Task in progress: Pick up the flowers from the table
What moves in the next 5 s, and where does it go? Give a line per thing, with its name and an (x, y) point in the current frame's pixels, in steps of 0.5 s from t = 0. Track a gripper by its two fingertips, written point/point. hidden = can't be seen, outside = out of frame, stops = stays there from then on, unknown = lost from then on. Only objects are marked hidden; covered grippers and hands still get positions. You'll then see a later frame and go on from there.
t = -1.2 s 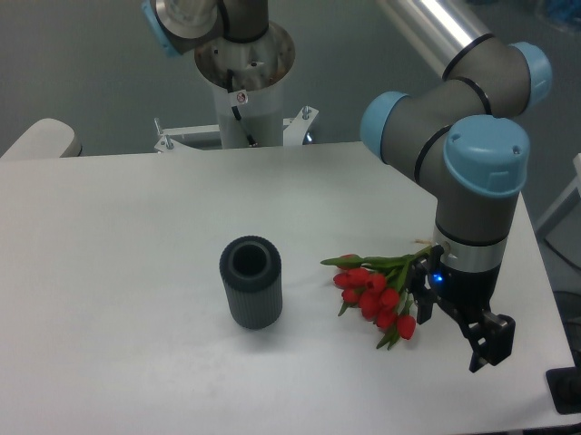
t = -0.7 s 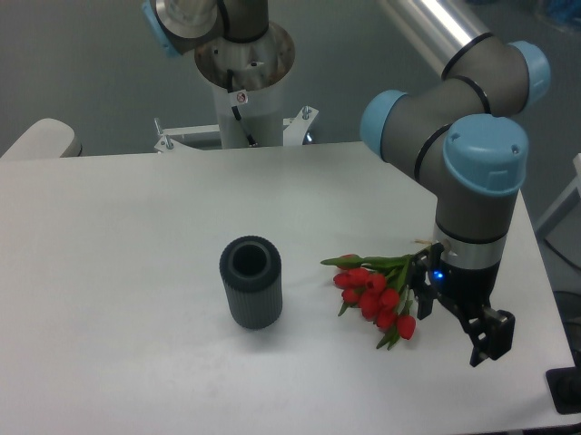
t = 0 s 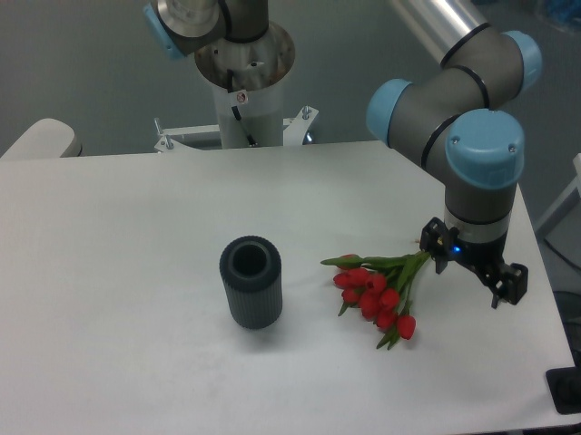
bouquet of red tulips: (397, 277) (397, 277) (397, 277) (397, 277) (397, 277) (397, 278) (400, 280) (397, 300) (379, 341) (352, 362) (372, 352)
gripper: (495, 301)/(443, 270) (478, 275)/(430, 249) (460, 267)/(417, 242) (438, 267)/(400, 240) (430, 269)/(393, 241) (422, 274)/(387, 247) (412, 272)/(400, 263) (424, 281)/(413, 274) (401, 340)/(389, 331) (370, 361)/(356, 351) (384, 364)/(368, 354)

